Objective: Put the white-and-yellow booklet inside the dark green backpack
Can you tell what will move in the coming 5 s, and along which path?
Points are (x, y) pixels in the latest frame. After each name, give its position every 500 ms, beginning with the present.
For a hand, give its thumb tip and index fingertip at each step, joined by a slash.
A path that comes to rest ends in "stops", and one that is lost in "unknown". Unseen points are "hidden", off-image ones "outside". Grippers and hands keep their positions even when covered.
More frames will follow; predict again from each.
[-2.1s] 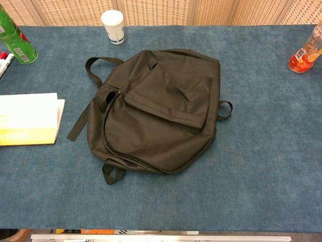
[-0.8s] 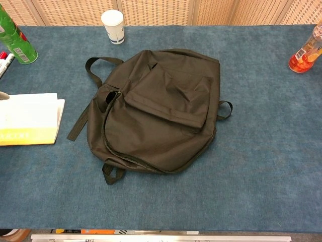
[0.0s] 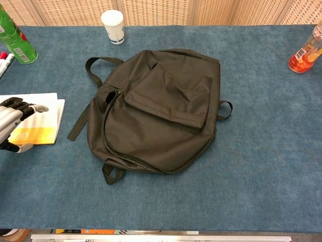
white-and-yellow booklet: (29, 119) (29, 120) (30, 120) (30, 118) (30, 111) (25, 98) (21, 91) (24, 89) (30, 84) (29, 84) (24, 81)
left robot hand: (32, 146)/(47, 109) (33, 147)/(48, 112) (35, 146)/(50, 111) (37, 142)/(52, 110) (40, 132)/(52, 105) (33, 110)/(39, 95) (23, 94)/(25, 84) (21, 93)/(23, 85) (16, 84)/(20, 77) (7, 78)/(9, 70) (0, 74)/(1, 66)
right robot hand: outside outside outside outside outside outside outside outside outside (253, 122)/(241, 88) (193, 154)/(177, 126)

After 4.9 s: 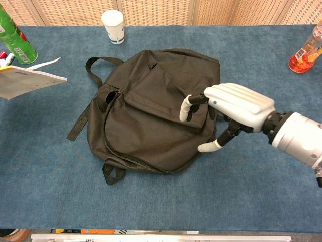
white-and-yellow booklet: (24, 80) (22, 82) (21, 83) (21, 83) (23, 84) (26, 86) (27, 87) (26, 86) (24, 83) (26, 75) (31, 61)
dark green backpack: (155, 111) (155, 111) (155, 111) (155, 110) (157, 105) (161, 97) (161, 98) (160, 98) (161, 98) (165, 97) (168, 95)
left robot hand: (0, 74)/(1, 66) (0, 75)/(0, 67) (0, 76)/(0, 68) (0, 77)/(0, 69) (0, 77)/(0, 69) (0, 79)/(2, 71) (0, 80)/(2, 72) (0, 79)/(1, 71) (0, 75)/(0, 67) (0, 67)/(0, 56) (0, 50)/(0, 38)
right robot hand: (199, 149)/(183, 120) (173, 170)/(155, 146) (157, 175)/(138, 154) (151, 176)/(133, 155) (160, 162)/(145, 138) (176, 145)/(163, 120) (181, 141)/(170, 121) (182, 116)/(176, 110) (185, 98)/(180, 92) (198, 66)/(195, 57) (194, 50)/(191, 40)

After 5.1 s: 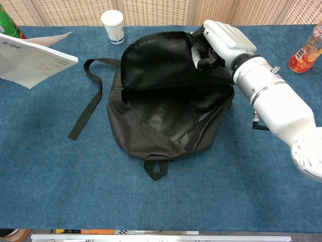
white-and-yellow booklet: (31, 59) (52, 69) (89, 84) (125, 79) (147, 71) (151, 84) (152, 90) (157, 91) (158, 90) (159, 85) (161, 87)
dark green backpack: (168, 95) (164, 91) (162, 87) (161, 85) (161, 83) (159, 83) (155, 85) stops
left robot hand: (0, 47)/(0, 36) (12, 58)/(10, 47) (55, 72)/(56, 61) (95, 66)/(96, 54) (118, 57)/(118, 45) (131, 77)/(135, 68) (140, 90)/(145, 83) (153, 97)/(159, 90) (159, 101)/(165, 94) (157, 99)/(166, 91) (143, 99)/(153, 82)
right robot hand: (194, 48)/(191, 38) (171, 40)/(169, 30) (164, 31)/(161, 21) (161, 24)/(157, 14) (161, 17)/(157, 6) (161, 14)/(157, 3) (159, 14)/(155, 2) (157, 14)/(154, 2) (158, 15)/(154, 2) (156, 17)/(153, 5) (157, 18)/(154, 6)

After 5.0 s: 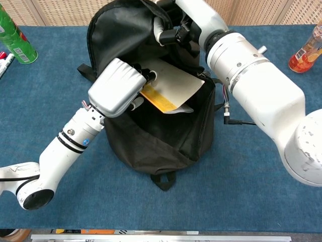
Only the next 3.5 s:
white-and-yellow booklet: (161, 87) (153, 96) (148, 102) (145, 106) hidden hidden hidden hidden
dark green backpack: (154, 87) (157, 88) (158, 89) (155, 96) (159, 106) stops
left robot hand: (142, 99)/(152, 82) (128, 99)/(139, 77) (106, 95)/(122, 64) (73, 92)/(88, 56) (62, 91)/(77, 54) (44, 91)/(55, 52) (28, 91)/(35, 53) outside
right robot hand: (157, 18)/(154, 6) (166, 20)/(163, 8) (172, 23)/(170, 11) (166, 41)/(163, 29) (165, 79)/(154, 30) (224, 70)/(215, 31) (277, 56)/(271, 41) outside

